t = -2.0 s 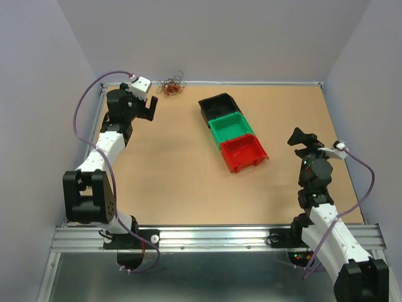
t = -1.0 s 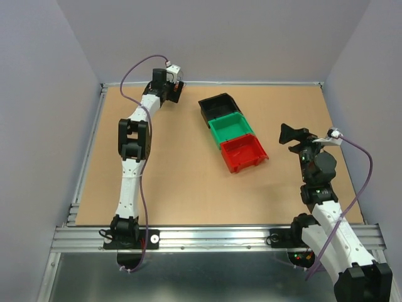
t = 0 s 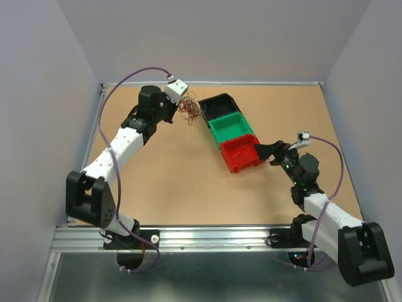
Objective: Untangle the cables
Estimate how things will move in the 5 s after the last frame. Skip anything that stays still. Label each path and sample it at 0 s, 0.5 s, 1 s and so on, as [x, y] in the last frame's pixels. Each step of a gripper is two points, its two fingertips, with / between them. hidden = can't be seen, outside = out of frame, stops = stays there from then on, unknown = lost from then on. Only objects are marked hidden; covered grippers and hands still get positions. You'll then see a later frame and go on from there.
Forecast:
joined black, green and red bins: [232, 131] [232, 131] [228, 127] [215, 111] stops
tangle of orange and dark cables: [190, 108] [189, 150] [199, 157] [200, 162] [202, 163] [203, 165] [197, 145] [151, 132] [129, 142] hidden hidden
thin grey cable: [190, 108] [190, 150] [199, 158] [200, 163] [202, 164] [205, 166] [204, 146] [242, 137] [257, 150] [249, 123] [220, 122]
thin black cable: [190, 108] [190, 150] [199, 158] [200, 163] [202, 164] [203, 166] [197, 145] [151, 130] [130, 142] hidden hidden
robot's left gripper: [175, 108]/[175, 108] [180, 145]/[180, 145] [192, 153]/[192, 153] [192, 154]/[192, 154] [194, 156]/[194, 156] [196, 158]/[196, 158] [172, 138]/[172, 138] [123, 120]/[125, 120] [126, 118]/[128, 118] [128, 118]/[141, 121] [122, 122]/[143, 125]
robot's right gripper: [254, 144]/[266, 145] [228, 143]/[240, 141] [218, 140]/[228, 138] [202, 124]/[214, 120] [214, 153]/[225, 143] [208, 170]/[211, 163] [226, 147]/[226, 147] [277, 145]/[277, 145] [277, 150]/[277, 150] [251, 121]/[251, 121] [221, 107]/[221, 107]

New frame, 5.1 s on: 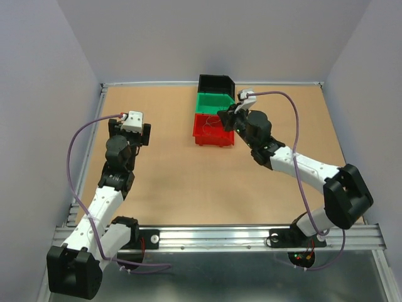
tangle of orange and dark cables: hidden hidden hidden [132, 145] [174, 143] [186, 159] [188, 162] [192, 160] [196, 169] [202, 180] [196, 180]
thin black cable: hidden hidden hidden [131, 145] [174, 143] [186, 159] [188, 162] [192, 159] [195, 164] [199, 173] [195, 174]
robot's left gripper: [121, 121]/[142, 124] [120, 121]/[142, 125] [121, 123]/[142, 130] [120, 150]/[128, 154] [168, 140]/[168, 140] [182, 155]/[182, 155] [185, 159]/[185, 159] [174, 146]/[184, 164] [176, 148]/[186, 169] [177, 146]/[186, 163] [184, 152]/[189, 165]
robot's right gripper: [218, 111]/[218, 111] [210, 121]/[222, 119] [216, 125]/[233, 122] [222, 128]/[238, 125] [210, 140]/[223, 131] [201, 164]/[205, 149] [196, 170]/[197, 159] [197, 156]/[197, 156] [198, 159]/[198, 159] [195, 167]/[195, 167] [194, 169]/[194, 169]

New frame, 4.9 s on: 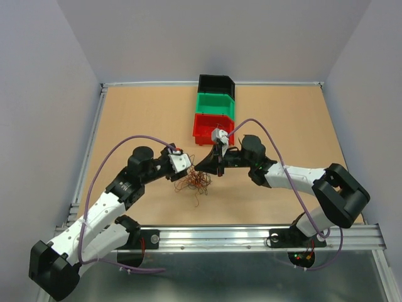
joined black, green and red bins: [215, 111] [215, 111] [215, 111] [215, 111] [215, 111] [215, 111] [215, 111] [215, 111] [214, 112] [207, 124] [200, 133]
tangle of orange and dark cables: [195, 180] [196, 181] [192, 169] [199, 157] [221, 149] [268, 158] [250, 171] [244, 174] stops
thin black cable: [195, 174] [196, 175] [194, 143] [173, 108] [161, 99] [109, 86] [161, 97] [174, 100] [167, 103] [170, 103] [176, 103]
robot's left gripper: [183, 151]/[189, 166] [188, 157]/[188, 157] [199, 110]/[199, 110] [142, 67]/[142, 67] [106, 75]/[106, 75] [81, 74]/[81, 74] [159, 77]/[159, 77] [155, 88]/[155, 88] [152, 85]/[152, 85] [153, 86]/[153, 86] [157, 85]/[157, 85]
robot's right gripper: [194, 170]/[194, 170] [193, 170]/[193, 168] [182, 158]/[182, 156] [189, 148]/[189, 148] [218, 129]/[218, 129] [271, 146]/[271, 146] [242, 150]/[262, 151] [211, 130]/[230, 126] [193, 143]/[204, 133] [176, 157]/[181, 147] [175, 166]/[180, 152]

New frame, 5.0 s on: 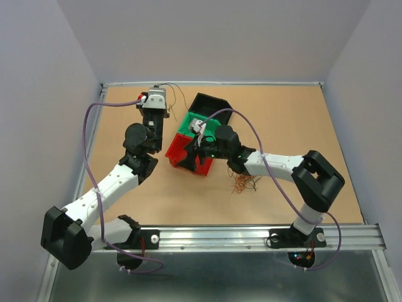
thin black cable: [176, 103] [190, 120] [195, 126] [195, 98] [203, 125] [203, 128] [202, 120] [198, 113] [198, 110] [199, 115] [199, 123]
robot's left gripper: [157, 85]/[157, 85] [181, 94]/[181, 94] [183, 96]/[183, 96] [180, 75]/[180, 75] [193, 89]/[193, 89] [188, 95]/[188, 95] [189, 87]/[189, 87] [185, 66]/[185, 66] [187, 70]/[187, 70] [189, 74]/[189, 74] [194, 85]/[194, 85]
robot's right gripper: [176, 165]/[182, 151] [201, 147]/[214, 137] [216, 144]/[232, 136] [217, 144]/[233, 136] [221, 144]/[236, 136] [222, 146]/[238, 138] [221, 147]/[237, 139] [220, 148]/[235, 141] [218, 148]/[233, 141] [212, 148]/[226, 140] [214, 144]/[229, 137]

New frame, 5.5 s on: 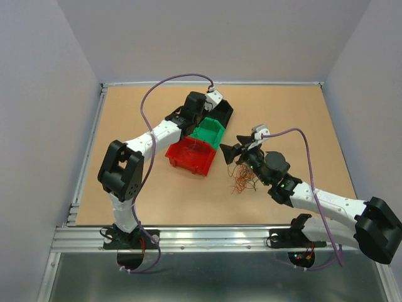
thin black cable: [199, 131] [200, 136] [200, 136] [199, 136] [199, 136] [198, 137] [196, 139] [195, 138] stops
robot's left gripper: [195, 113]/[195, 113] [196, 128]/[196, 128] [193, 119]/[199, 125] [185, 119]/[193, 128] [180, 127]/[184, 132] [182, 129]/[183, 130] [178, 132]/[184, 137] [172, 126]/[178, 132] [169, 117]/[177, 122] stops
robot's right gripper: [221, 143]/[236, 135] [221, 143]/[236, 136] [222, 142]/[238, 135] [222, 142]/[237, 135] [220, 145]/[236, 137] [221, 144]/[236, 137] [218, 148]/[232, 141] [191, 144]/[203, 137] [185, 145]/[193, 144] [186, 142]/[188, 142] [189, 142]/[189, 142]

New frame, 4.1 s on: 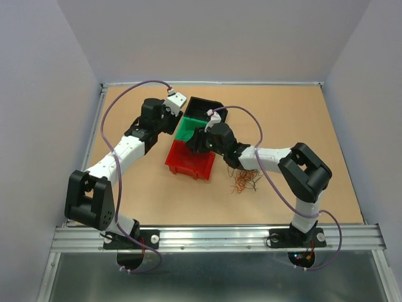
joined black, green and red bins: [198, 138] [198, 138] [198, 138] [198, 138] [198, 138] [198, 138] [197, 142] [195, 145] [191, 141] [187, 137] [187, 137]
thin grey cable: [193, 159] [193, 159] [193, 159] [193, 159] [193, 159] [192, 159] [187, 162] [178, 163] [176, 159] [175, 156] [175, 156]
robot's left gripper: [169, 117]/[177, 122] [169, 116]/[177, 122] [169, 116]/[177, 122] [170, 119]/[178, 125] [171, 121]/[182, 131] [173, 127]/[184, 137] [179, 133]/[181, 134] [176, 131]/[182, 136] [173, 129]/[176, 130] [162, 121]/[174, 128] [185, 118]/[199, 135]
robot's right gripper: [185, 145]/[192, 144] [187, 142]/[188, 141] [189, 144]/[189, 144] [193, 159]/[193, 159] [203, 155]/[206, 154] [234, 146]/[252, 147] [242, 154]/[255, 155] [242, 147]/[242, 147] [243, 148]/[243, 148] [243, 149]/[243, 149] [236, 149]/[236, 149]

